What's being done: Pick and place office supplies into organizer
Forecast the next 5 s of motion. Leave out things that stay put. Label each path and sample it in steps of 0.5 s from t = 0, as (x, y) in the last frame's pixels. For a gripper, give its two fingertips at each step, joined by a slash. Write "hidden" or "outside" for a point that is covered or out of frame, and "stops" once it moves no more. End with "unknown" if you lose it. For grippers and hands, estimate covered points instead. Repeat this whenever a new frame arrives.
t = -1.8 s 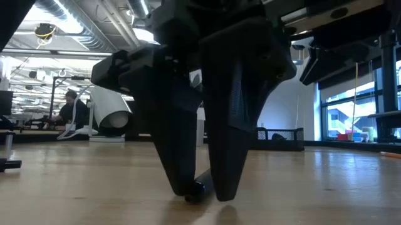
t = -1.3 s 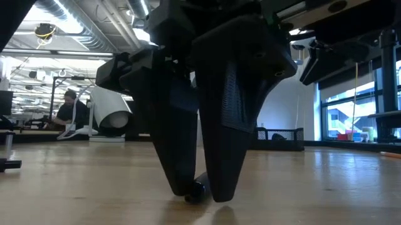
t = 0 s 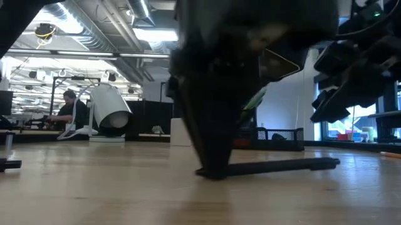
black pen: (268, 167) (274, 154) (283, 143) (296, 135) (305, 127) (301, 122) (297, 118) (278, 87) (255, 69) (242, 101) (234, 116)
robot's left gripper: (210, 195)/(212, 196) (228, 178)/(230, 179) (255, 156)/(256, 157) (273, 149)/(275, 150) (276, 144)/(278, 145) (278, 144)/(279, 145) (260, 129)/(268, 133) (206, 66)/(211, 70) (184, 82)/(188, 86) (186, 72)/(190, 76) (177, 63)/(181, 63)
robot's right gripper: (324, 110)/(311, 119) (355, 96)/(330, 105) (341, 102)/(319, 106) (335, 108)/(316, 108) (343, 114)/(322, 115) (336, 114)/(328, 114) (332, 114)/(326, 114) (288, 69)/(286, 68) (271, 60)/(270, 60) (253, 86)/(253, 85) (248, 93)/(248, 93)

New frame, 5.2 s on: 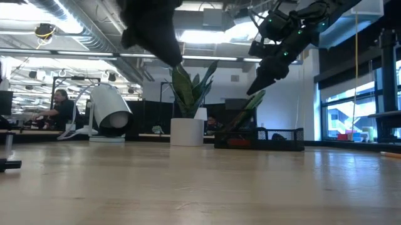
black pen: (7, 164) (7, 164) (7, 164) (7, 164) (7, 164) (7, 164) (7, 164) (12, 165) (35, 163) (126, 152) (211, 143)
robot's left gripper: (177, 65)/(180, 63) (169, 57)/(168, 49) (173, 32)/(167, 20) outside (10, 54)/outside outside outside outside outside (63, 187)/(61, 187) (178, 172)/(178, 172)
robot's right gripper: (248, 94)/(248, 93) (249, 87)/(249, 87) (232, 40)/(232, 47) (235, 24)/(225, 38) (237, 42)/(231, 54) (236, 45)/(230, 55) (236, 45)/(230, 55) (236, 45)/(230, 55) (251, 62)/(243, 74) (291, 81)/(273, 95) (299, 77)/(276, 87)

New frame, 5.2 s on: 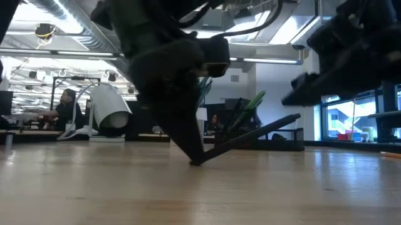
black pen: (245, 139) (246, 139) (247, 139) (247, 138) (249, 123) (250, 99) (252, 76) (240, 101) (235, 118) stops
robot's left gripper: (201, 164)/(201, 164) (208, 161)/(208, 161) (207, 161)/(208, 162) (207, 161)/(208, 161) (175, 118)/(175, 117) (135, 107)/(134, 109) (124, 103)/(123, 105) (125, 103)/(125, 105) (127, 102)/(127, 104) (133, 101)/(134, 104) (166, 98)/(167, 99)
robot's right gripper: (305, 94)/(282, 102) (290, 126)/(267, 123) (277, 133)/(265, 131) (273, 133)/(269, 132) (271, 119)/(268, 119) (267, 60)/(266, 60) (263, 67)/(262, 67) (249, 100)/(249, 100) (244, 103)/(243, 103) (254, 80)/(253, 80) (321, 75)/(328, 80)

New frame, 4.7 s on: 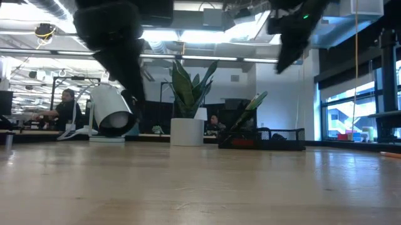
orange pencil: (393, 155) (393, 155) (393, 155) (393, 155) (393, 155) (393, 155) (393, 155) (389, 156) (381, 156) (371, 157) (333, 159)
robot's left gripper: (143, 101)/(143, 103) (168, 100)/(170, 101) (173, 101)/(175, 102) (173, 103)/(174, 104) (191, 114)/(190, 115) (216, 96)/(214, 94) (204, 104)/(199, 104) (191, 111)/(186, 112) (156, 126)/(150, 128) (151, 157)/(147, 158) (185, 138)/(184, 139)
robot's right gripper: (275, 70)/(276, 73) (352, 92)/(363, 97) (354, 107)/(367, 110) (365, 114)/(377, 116) (390, 115)/(400, 118) outside outside outside outside outside (393, 170)/(393, 170)

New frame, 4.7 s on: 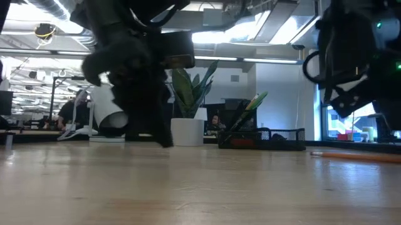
orange pencil: (367, 157) (310, 159) (254, 161) (253, 162) (252, 162) (249, 159) (254, 159) (263, 160) (266, 160) (269, 160) (272, 160)
robot's left gripper: (169, 147)/(167, 147) (180, 141)/(180, 142) (174, 139)/(172, 140) (181, 146)/(178, 150) (173, 162)/(171, 164) (163, 178)/(162, 178) (165, 179)/(165, 179) (170, 181)/(170, 181) (173, 182)/(173, 182) (178, 181)/(178, 181) (186, 181)/(186, 181)
robot's right gripper: outside (328, 165)/(327, 165) (289, 173)/(289, 173) (287, 173)/(287, 173) (284, 173)/(284, 173) (284, 163)/(282, 160) (306, 122)/(309, 116) (364, 146)/(364, 147) (367, 177)/(360, 170) (357, 179)/(349, 174) (341, 178)/(338, 175)

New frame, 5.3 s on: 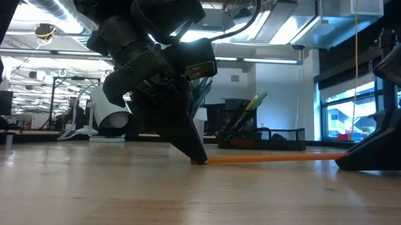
orange pencil: (276, 158) (282, 153) (260, 118) (260, 86) (260, 54) (266, 31) (266, 28) (263, 22) (257, 27) (256, 23) (258, 52)
robot's left gripper: (191, 183)/(191, 183) (188, 157)/(185, 159) (193, 93)/(194, 90) (196, 64)/(199, 57) (203, 74)/(208, 69) (252, 51)/(255, 42) (228, 24)/(227, 13) (229, 22)/(228, 11) (229, 19)/(229, 9) (229, 7)/(229, 6) (234, 24)/(233, 22)
robot's right gripper: (340, 177)/(339, 176) (338, 172)/(337, 171) (302, 131)/(303, 131) (297, 79)/(298, 79) (296, 52)/(297, 52) (295, 43)/(297, 43) (294, 41)/(296, 41) (291, 34)/(292, 34) (283, 41)/(284, 40) (282, 42)/(285, 41) (270, 19)/(276, 25)

